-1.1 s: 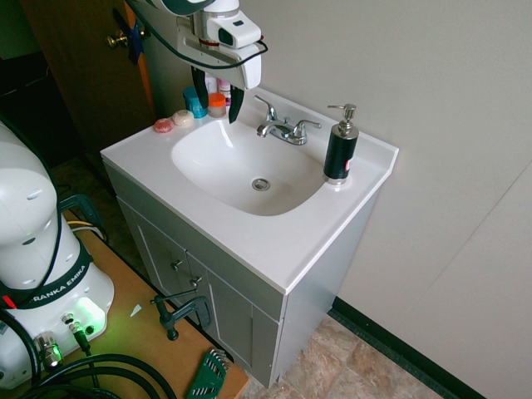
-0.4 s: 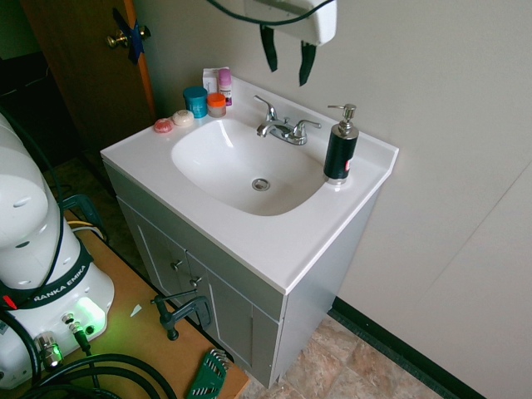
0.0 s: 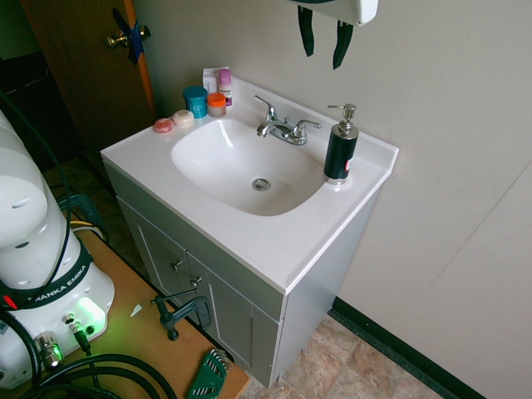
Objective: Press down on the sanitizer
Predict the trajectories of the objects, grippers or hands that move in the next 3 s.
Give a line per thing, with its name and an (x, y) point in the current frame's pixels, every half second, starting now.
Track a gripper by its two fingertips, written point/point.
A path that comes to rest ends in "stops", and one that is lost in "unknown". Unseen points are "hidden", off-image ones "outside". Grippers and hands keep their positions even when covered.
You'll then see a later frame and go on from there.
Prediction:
gripper: (341, 66)/(315, 53) (349, 82)/(332, 72) (350, 96)/(345, 93) (354, 107)/(349, 104) (351, 111)/(351, 111) (351, 110)/(351, 110) (334, 74)/(334, 74)

